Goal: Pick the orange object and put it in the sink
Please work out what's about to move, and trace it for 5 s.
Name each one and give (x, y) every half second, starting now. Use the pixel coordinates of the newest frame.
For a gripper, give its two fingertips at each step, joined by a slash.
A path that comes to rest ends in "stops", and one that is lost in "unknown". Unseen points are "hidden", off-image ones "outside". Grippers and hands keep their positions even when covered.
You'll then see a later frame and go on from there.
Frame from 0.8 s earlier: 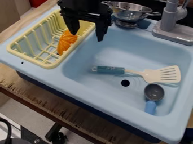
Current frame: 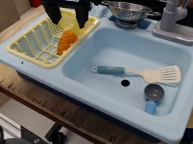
orange ridged toy food: (67, 43) (66, 43) (66, 43) (65, 44) (62, 45) (66, 45) (62, 36) (71, 39) (89, 49) (106, 59) (115, 66)
black robot gripper: (56, 24)/(81, 28) (55, 32)/(81, 32) (54, 40)/(80, 35) (53, 46)/(78, 38) (52, 51)/(75, 43) (58, 47)/(74, 41) (55, 34)/(73, 33) (64, 35)/(83, 36) (82, 45)/(101, 47) (100, 56)/(119, 57) (107, 63)/(126, 65)

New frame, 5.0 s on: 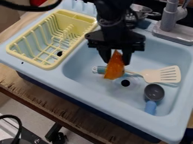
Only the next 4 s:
orange ridged toy food: (115, 66) (115, 60) (112, 62) (109, 64) stops
white spatula with teal handle: (140, 73) (143, 70) (145, 68) stops
black robot gripper: (107, 63)/(126, 65) (109, 57)/(126, 58) (100, 58)/(122, 60) (95, 59)/(121, 62) (95, 56)/(122, 58) (89, 51)/(117, 52) (79, 43)/(108, 45) (58, 35)/(85, 38) (45, 30)/(71, 35)

